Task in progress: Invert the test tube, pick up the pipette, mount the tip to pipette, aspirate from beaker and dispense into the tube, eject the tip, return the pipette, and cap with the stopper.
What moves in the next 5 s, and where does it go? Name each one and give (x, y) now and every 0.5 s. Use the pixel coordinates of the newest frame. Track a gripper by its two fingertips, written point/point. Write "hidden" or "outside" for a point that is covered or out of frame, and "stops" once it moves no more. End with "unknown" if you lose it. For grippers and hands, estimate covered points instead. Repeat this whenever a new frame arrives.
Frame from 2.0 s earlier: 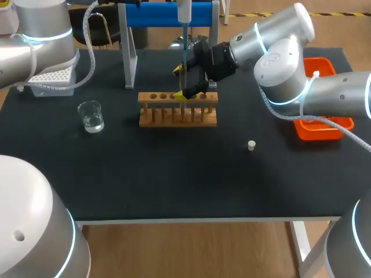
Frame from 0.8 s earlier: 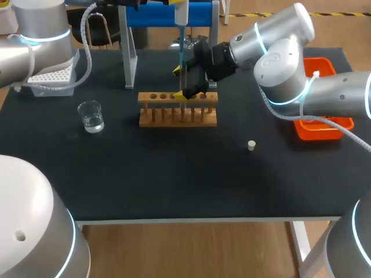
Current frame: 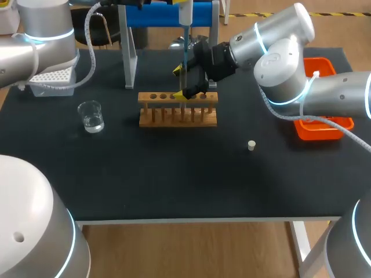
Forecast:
white pipette with blue tip: (185, 9) (185, 10) (184, 11) (184, 13) (185, 15) (185, 17) (185, 20) (185, 22) (187, 23) stops
robot's left gripper: outside outside outside outside outside/(188, 2) outside/(189, 5) (191, 1)/(190, 8) (192, 4)/(191, 10) (194, 6)/(192, 12) stops

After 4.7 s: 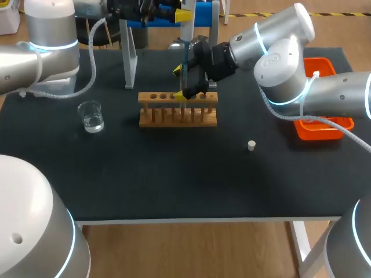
white pipette with blue tip: (187, 24) (188, 26) (188, 27) (189, 28) (189, 28) (188, 30) stops
robot's left gripper: (194, 6)/(192, 12) (194, 8)/(193, 14) (195, 10)/(193, 16) (196, 10)/(194, 16) (196, 11)/(194, 17) (195, 13)/(193, 19) stops
robot's right gripper: (173, 97)/(173, 76) (173, 97)/(173, 76) (173, 97)/(173, 76) (175, 96)/(175, 75) (177, 97)/(175, 76) (178, 97)/(176, 76) (178, 97)/(176, 76) (178, 97)/(176, 75) (185, 94)/(184, 73) (208, 84)/(208, 63) (227, 58)/(227, 35)

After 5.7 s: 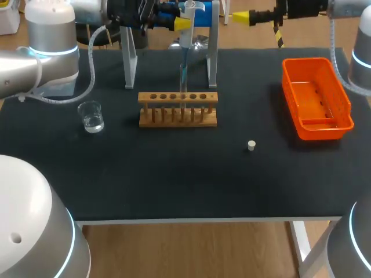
robot's right gripper: (230, 16)/outside outside outside outside outside outside outside outside outside (180, 4)/(180, 4) outside

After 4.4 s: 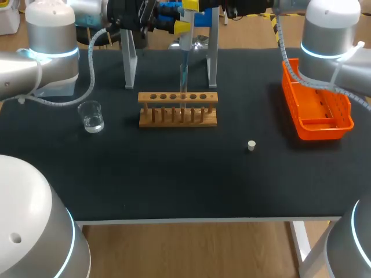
robot's right gripper: (180, 4)/(180, 4) outside (216, 1)/outside (227, 51)/(226, 28) (207, 78)/(205, 57) (191, 85)/(190, 64) (183, 89)/(183, 68) (175, 89)/(177, 69) (172, 93)/(174, 72) (169, 94)/(171, 73) (168, 96)/(170, 75)

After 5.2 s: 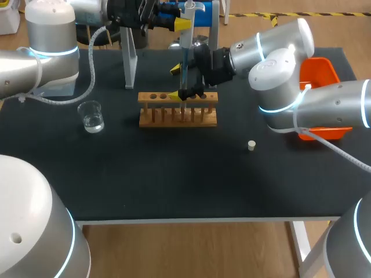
white pipette with blue tip: (187, 32) (187, 32) (188, 29) (189, 26) (190, 24) (191, 23) (192, 20) (193, 17) (194, 13) (187, 6) (162, 44)
robot's left gripper: (193, 15)/(191, 21) (193, 15)/(191, 21) (195, 12)/(193, 19) (196, 9)/(195, 16) (197, 7)/(196, 14) (199, 5)/(197, 12) (200, 2)/(199, 9) outside/(201, 6) outside/(203, 2) outside (156, 16)/(155, 24)

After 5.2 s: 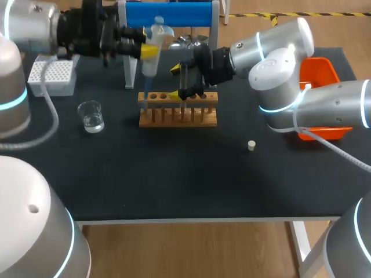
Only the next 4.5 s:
white pipette with blue tip: (152, 60) (162, 71) (166, 74) (170, 76) (175, 79) (180, 81) stops
robot's left gripper: (159, 40)/(159, 47) (167, 52)/(169, 59) (170, 56)/(172, 63) (182, 62)/(183, 69) (185, 63)/(187, 70) stops
robot's right gripper: (168, 96)/(169, 75) (168, 96)/(169, 75) (168, 96)/(169, 75) (168, 96)/(169, 75) (168, 96)/(169, 75) (181, 94)/(183, 73) (203, 98)/(205, 77) (218, 103)/(217, 78) (209, 100)/(207, 76) (187, 93)/(186, 76)

